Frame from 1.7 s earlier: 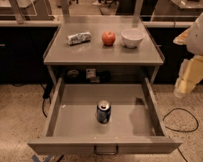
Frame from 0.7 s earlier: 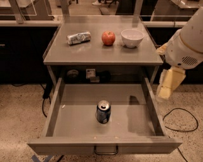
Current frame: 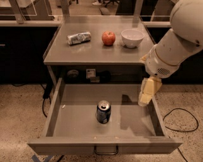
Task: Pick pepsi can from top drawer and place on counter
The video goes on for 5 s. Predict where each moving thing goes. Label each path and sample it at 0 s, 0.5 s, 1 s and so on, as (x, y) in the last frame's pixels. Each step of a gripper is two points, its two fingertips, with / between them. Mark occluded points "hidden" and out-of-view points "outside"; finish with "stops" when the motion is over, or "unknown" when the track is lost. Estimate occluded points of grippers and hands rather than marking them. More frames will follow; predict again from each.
robot gripper with yellow fingers: (142, 105)/(141, 60) (134, 109)/(131, 66) (125, 113)/(123, 72) (117, 117)/(115, 77) (109, 121)/(107, 81) (107, 123)/(104, 83) (104, 125)/(101, 86) (102, 127)/(99, 88) (103, 127)/(100, 89) (103, 127)/(101, 90) (102, 124)/(100, 96)

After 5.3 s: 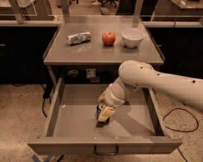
blue pepsi can: (104, 112) (104, 113) (105, 112) (107, 110) (108, 107) (109, 100) (111, 93) (112, 87) (113, 80) (112, 69) (112, 65)
robot gripper with yellow fingers: (100, 120)/(99, 101) (100, 118)/(99, 102) (100, 116)/(99, 101) (101, 114)/(100, 99) (102, 112)/(100, 97) (103, 104)/(100, 90) (103, 96)/(101, 83) (103, 89)/(101, 76) (103, 83)/(101, 69) (101, 71)/(99, 58) (101, 67)/(99, 54)

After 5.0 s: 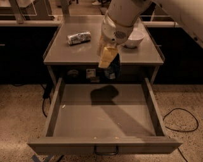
blue pepsi can: (112, 65) (112, 53) (109, 47) (107, 45) (106, 43) (105, 41) (103, 40) (101, 40) (100, 40) (99, 40) (97, 39)
robot gripper with yellow fingers: (101, 67)/(99, 54) (102, 55)/(98, 43) (101, 50)/(97, 38) (100, 47)/(96, 36) (99, 45)/(95, 34) (99, 43)/(94, 33) (97, 41)/(93, 31) (94, 40)/(91, 30) (93, 40)/(90, 30) (91, 39)/(89, 29) (88, 35)/(87, 25)

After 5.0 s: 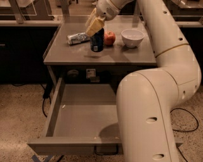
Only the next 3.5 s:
blue pepsi can: (97, 39) (97, 43) (96, 45) (96, 46) (96, 47) stops
robot gripper with yellow fingers: (88, 35)/(87, 25) (87, 39)/(86, 30) (87, 40)/(86, 32) (87, 41)/(86, 33) (86, 41)/(86, 34) (87, 43)/(87, 30) (90, 47)/(90, 22) (89, 47)/(90, 22)

